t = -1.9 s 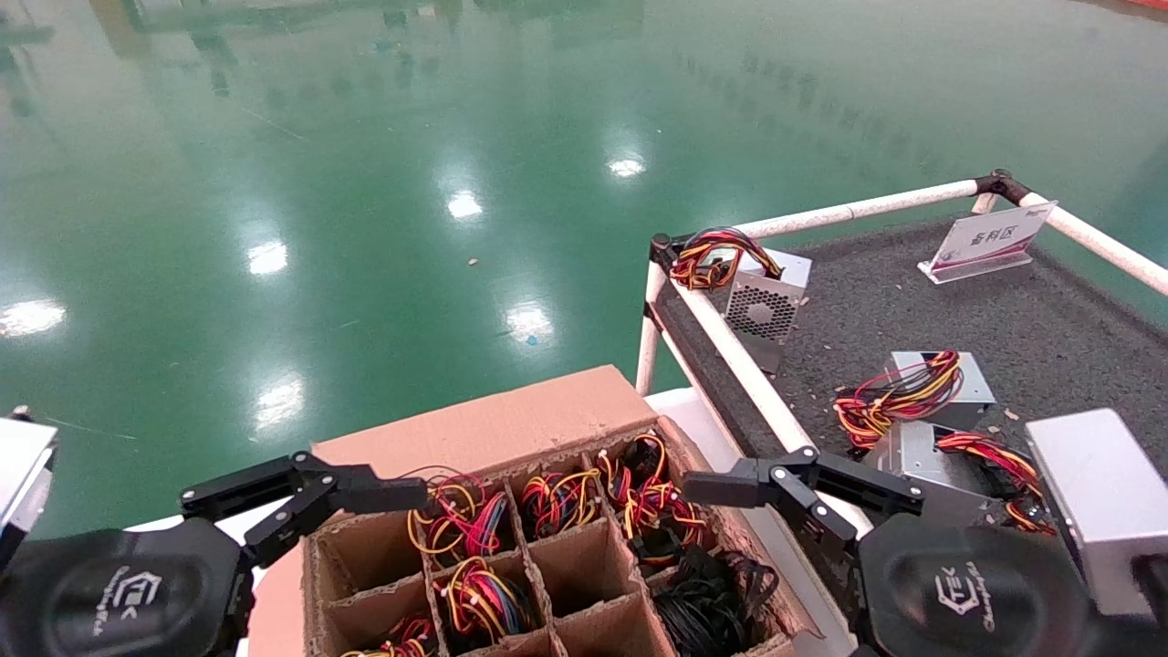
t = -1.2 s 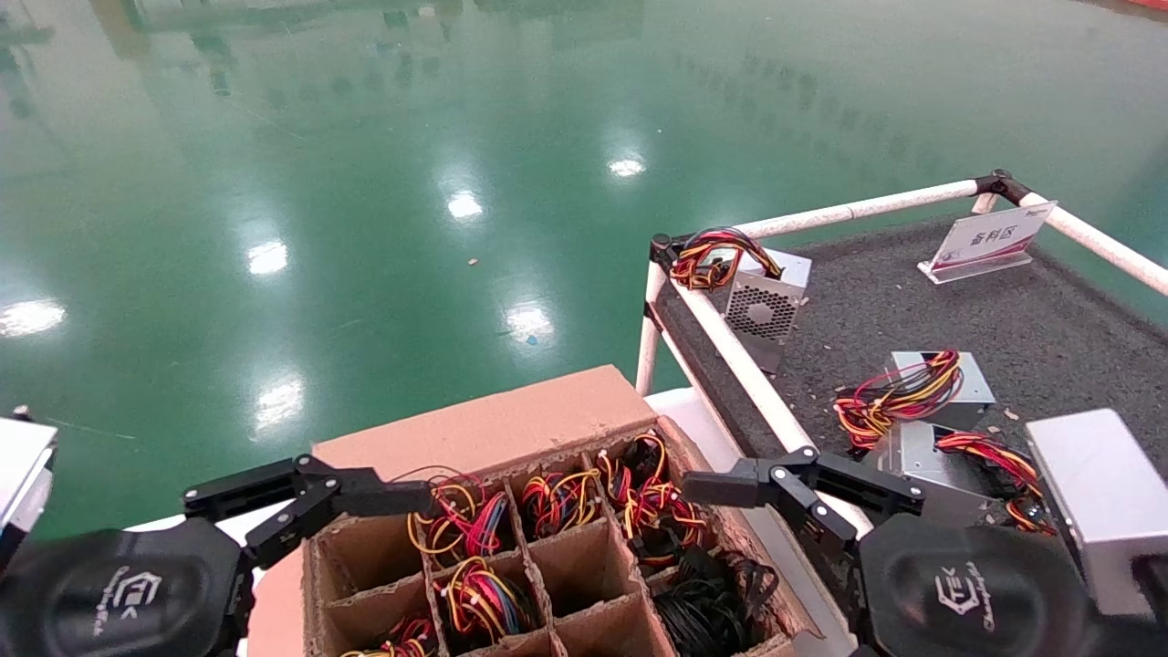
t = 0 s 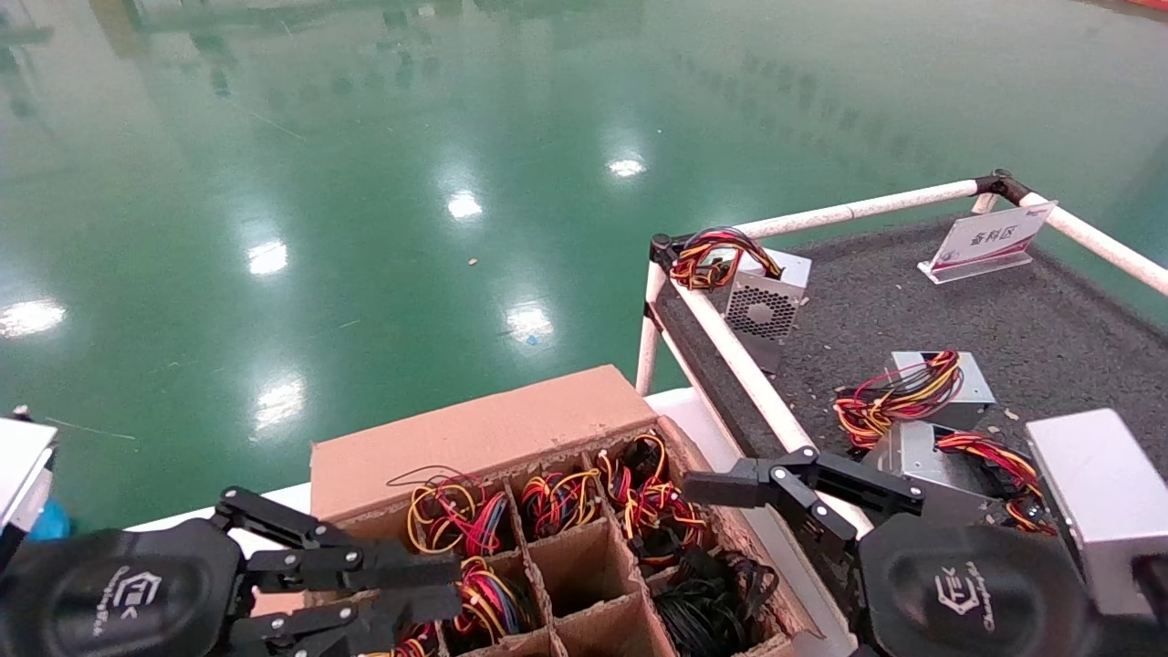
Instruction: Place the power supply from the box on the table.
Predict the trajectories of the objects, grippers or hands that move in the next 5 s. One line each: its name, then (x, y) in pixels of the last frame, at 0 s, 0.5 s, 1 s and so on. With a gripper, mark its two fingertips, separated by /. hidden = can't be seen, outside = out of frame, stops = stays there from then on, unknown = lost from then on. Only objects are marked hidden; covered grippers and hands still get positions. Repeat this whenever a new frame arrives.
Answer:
grey power supply with coloured cables: (662, 537) (662, 537) (662, 537) (662, 537) (662, 537) (662, 537) (662, 537) (661, 533) (672, 480) (690, 395) (708, 310)
robot's left gripper: (360, 612)/(363, 571) (363, 596)/(364, 585) (362, 603)/(364, 578) (351, 639)/(359, 550) outside/(345, 523) outside/(336, 513) stops
robot's right gripper: outside/(684, 536) outside/(684, 536) outside/(664, 523) (649, 606)/(670, 512) (642, 573)/(664, 497) (631, 565)/(654, 500) (628, 550)/(643, 507) (626, 531)/(632, 515) (622, 505)/(625, 498) (642, 375)/(645, 368) (732, 123)/(735, 120)

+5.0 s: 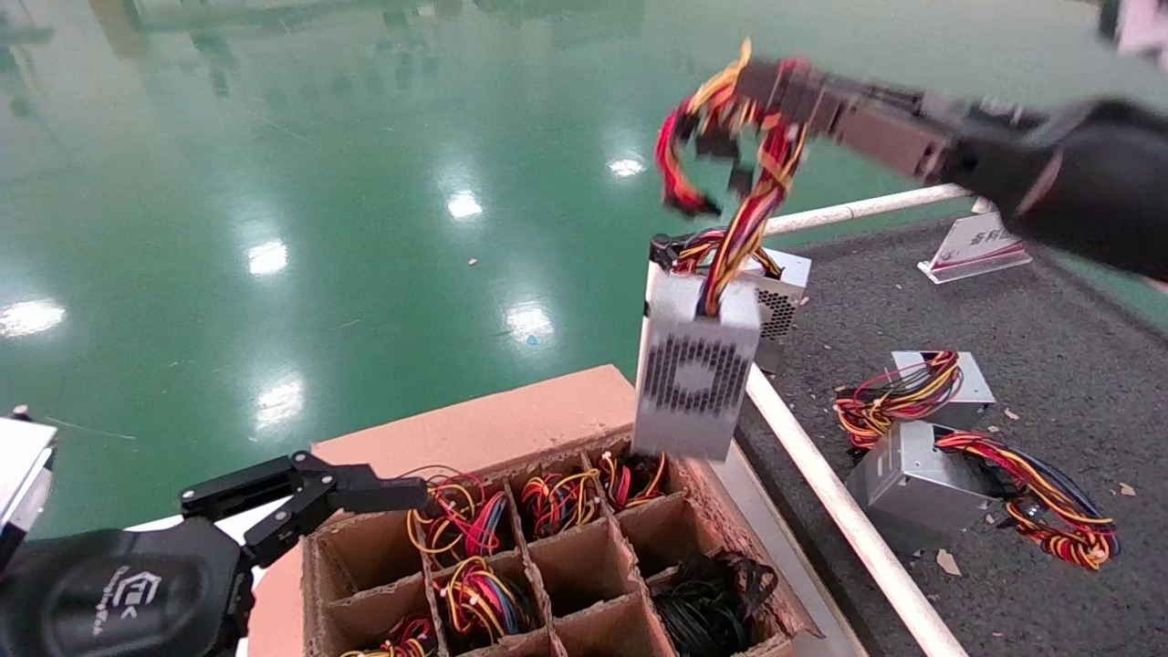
grey power supply with coloured cables: (708, 310) (771, 241) (798, 252) (805, 280) (818, 303) (812, 319) (814, 347) (818, 354) stops
robot's right gripper: (732, 123)/(735, 120) (817, 7)/(822, 7) (825, 69)/(830, 69) (832, 112)/(837, 112) (839, 126)/(844, 126) (831, 164)/(835, 164) (815, 217)/(819, 216) (807, 236)/(813, 235) (805, 234)/(821, 231) (803, 236)/(835, 229) (797, 251)/(836, 235)

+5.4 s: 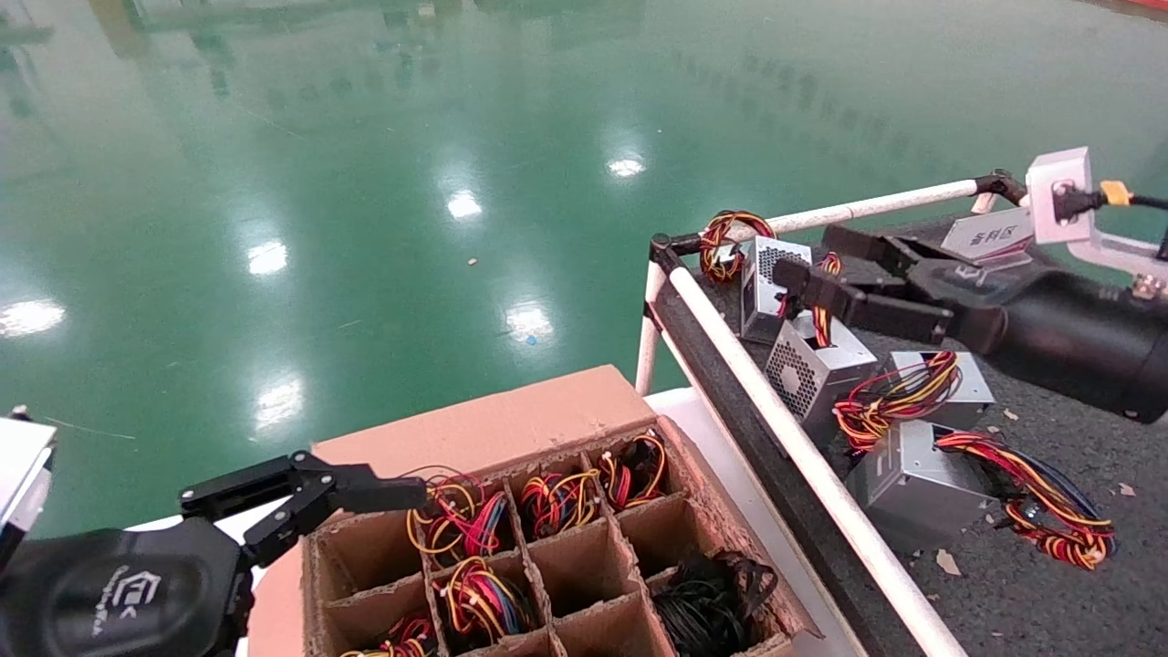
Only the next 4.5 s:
robot's right gripper: (779, 285)/(817, 254) (748, 363)/(779, 304) (709, 511)/(728, 404) outside/(682, 545) outside/(681, 548) outside/(684, 539) stops

